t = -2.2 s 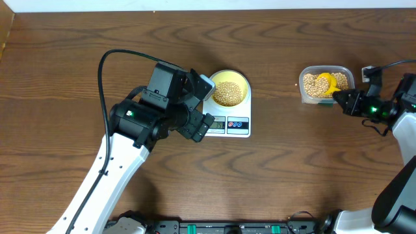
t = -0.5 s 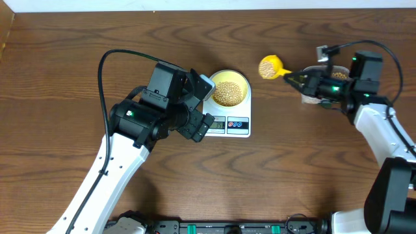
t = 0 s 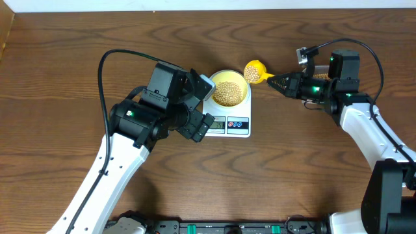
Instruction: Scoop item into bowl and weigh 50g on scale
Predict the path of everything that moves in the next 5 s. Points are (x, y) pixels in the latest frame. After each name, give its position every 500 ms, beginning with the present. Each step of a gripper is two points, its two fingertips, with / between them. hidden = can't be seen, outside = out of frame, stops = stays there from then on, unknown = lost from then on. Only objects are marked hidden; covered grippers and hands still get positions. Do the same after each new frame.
yellow measuring scoop: (261, 74) (261, 74) (261, 71) (253, 73) (245, 75) (241, 76) stops
robot's right gripper: (268, 80)/(268, 80) (268, 80)/(268, 80) (268, 77)/(268, 77) (258, 80)/(258, 80) (250, 83)/(250, 83) stops

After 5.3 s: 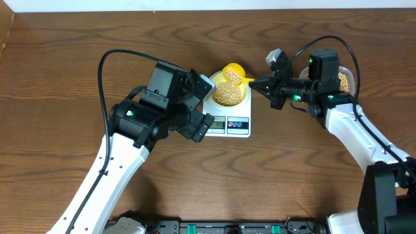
yellow measuring scoop: (240, 77) (240, 77) (240, 77) (241, 76) (241, 75) (240, 75) (239, 75) (242, 74) (244, 72) (247, 68) (270, 54)
robot's right gripper: (250, 83)/(250, 83) (250, 83)/(250, 83) (250, 83)/(250, 83) (251, 82)/(251, 82) (252, 80)/(252, 80) (249, 82)/(249, 82) (249, 82)/(249, 82) (249, 82)/(249, 82) (253, 78)/(253, 78) (253, 77)/(253, 77) (278, 60)/(278, 60)

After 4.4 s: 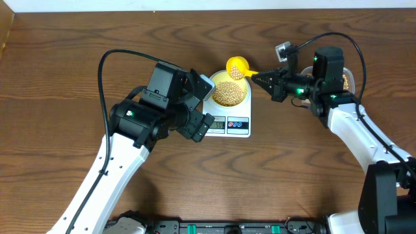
yellow measuring scoop: (244, 71) (259, 56) (314, 45) (353, 49) (346, 60) (343, 71) (345, 81) (344, 80) (342, 82) (338, 85) (337, 89)
robot's right gripper: (253, 77)/(253, 77) (269, 63)/(269, 63) (322, 54)/(322, 54) (357, 60)/(357, 60) (349, 71)/(349, 71) (348, 81)/(348, 81) (349, 88)/(349, 88) (346, 83)/(346, 83) (343, 88)/(343, 88) (340, 88)/(340, 88) (337, 93)/(337, 93)

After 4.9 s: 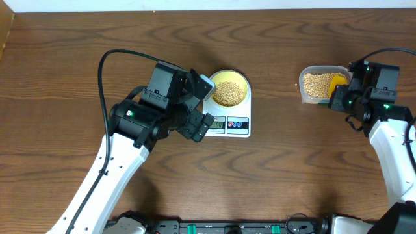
robot's right gripper: (337, 93)/(337, 93) (336, 90)/(336, 90) (329, 96)/(329, 96) (327, 97)/(328, 98) (324, 94)/(332, 104) (318, 89)/(339, 110) (320, 87)/(342, 106) (328, 86)/(357, 100) (325, 88)/(359, 95) (326, 88)/(363, 91) (327, 88)/(364, 91)

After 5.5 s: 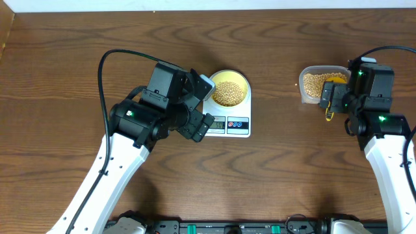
robot's left gripper: (188, 102)/(211, 122) (188, 102)/(211, 122) (189, 98)/(213, 117) (193, 104)/(218, 115) (192, 104)/(219, 111) (194, 105)/(222, 113) (191, 108)/(219, 114) (196, 108)/(224, 116) stops

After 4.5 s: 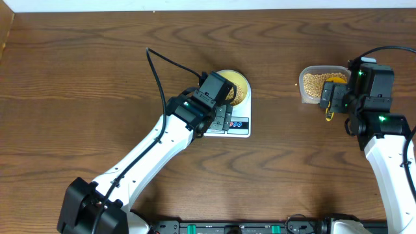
robot's left gripper: (196, 108)/(224, 115) (196, 108)/(224, 114) (197, 107)/(225, 113) (197, 107)/(225, 113) (197, 107)/(225, 113) (195, 109)/(223, 115) (171, 123)/(200, 128) (148, 130)/(176, 131) (136, 131)/(164, 130) (130, 132)/(158, 130) (128, 132)/(157, 131)

